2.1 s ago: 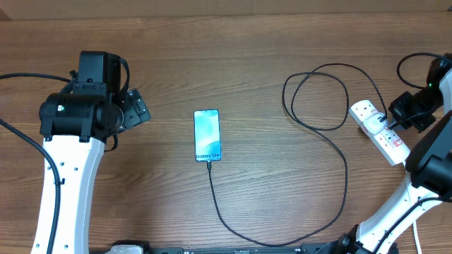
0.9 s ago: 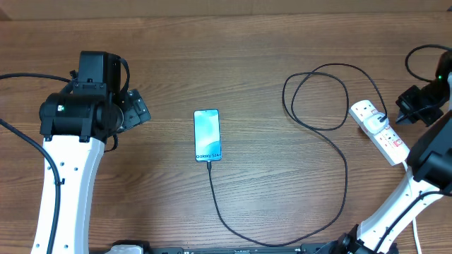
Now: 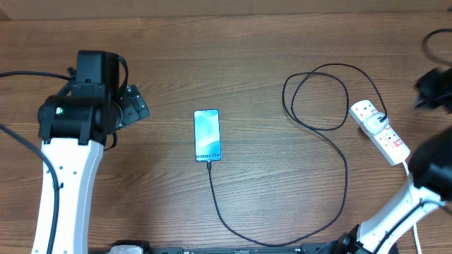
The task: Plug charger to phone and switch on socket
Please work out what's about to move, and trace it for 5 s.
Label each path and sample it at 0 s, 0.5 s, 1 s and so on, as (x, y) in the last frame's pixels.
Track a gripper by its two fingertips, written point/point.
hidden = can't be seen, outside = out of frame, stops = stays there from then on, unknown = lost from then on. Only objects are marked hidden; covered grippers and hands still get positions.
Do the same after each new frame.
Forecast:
robot's left gripper: (93, 123)/(133, 105) (20, 149)/(68, 117) (17, 179)/(68, 146) stops
robot's right gripper: (423, 103)/(423, 103) outside outside outside outside outside outside outside outside outside (391, 137)/(388, 154)

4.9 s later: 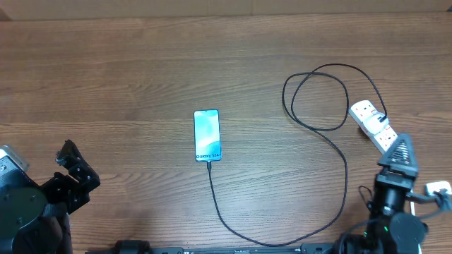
robot's right gripper: (404, 136)/(400, 151) (377, 143)/(375, 164) (377, 143)/(375, 164) (382, 141)/(379, 162) (377, 140)/(386, 161) (365, 142)/(395, 160) (348, 137)/(383, 146) stops

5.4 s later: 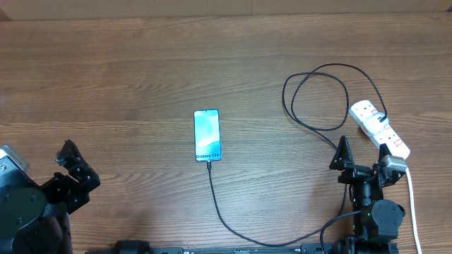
robot's left gripper: (18, 179)/(69, 146) (18, 179)/(69, 146) (18, 179)/(69, 146) (39, 196)/(86, 167) (74, 188)/(109, 165) (101, 155)/(137, 145) (114, 150)/(152, 148) stops

